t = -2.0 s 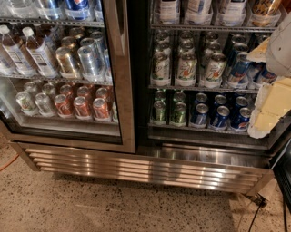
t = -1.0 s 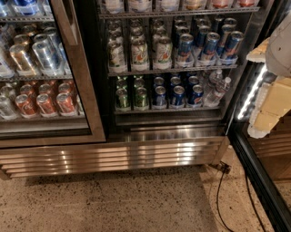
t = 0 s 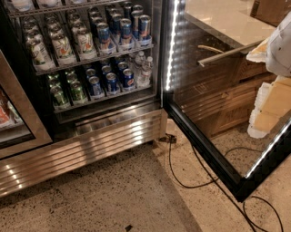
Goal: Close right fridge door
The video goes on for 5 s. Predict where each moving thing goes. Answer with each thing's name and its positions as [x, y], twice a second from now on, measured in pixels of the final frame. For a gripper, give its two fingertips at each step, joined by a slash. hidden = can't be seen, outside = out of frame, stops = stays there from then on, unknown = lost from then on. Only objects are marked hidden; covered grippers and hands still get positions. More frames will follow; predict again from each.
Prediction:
steel-framed glass fridge door: [231, 84] [227, 75] [186, 69] [140, 67] [125, 70] [110, 74] [105, 81] [131, 85] stops
robot gripper with yellow fingers: [247, 57]/[255, 135] [247, 57]/[255, 135] [248, 57]/[255, 135] [248, 57]/[255, 135] [248, 57]/[255, 135] [247, 57]/[255, 135] [247, 57]/[255, 135] [247, 57]/[255, 135] [240, 62]/[246, 128] [233, 67]/[237, 120] [228, 68]/[236, 118]

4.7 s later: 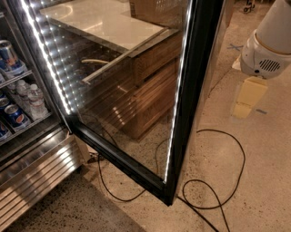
steel-framed glass fridge door: [131, 85] [131, 85] [131, 85] [131, 85] [131, 85] [131, 85] [131, 85] [163, 88] [176, 87] [168, 83] [167, 76]
robot gripper with yellow fingers: [233, 67]/[237, 120] [225, 68]/[235, 117] [220, 67]/[232, 113] [218, 78]/[224, 106] outside outside outside [179, 81]/[182, 84] stops

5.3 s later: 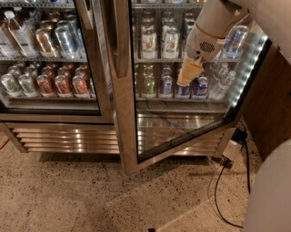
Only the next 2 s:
steel-framed glass fridge door: [174, 72] [178, 73] [182, 73] [182, 73] [175, 72]

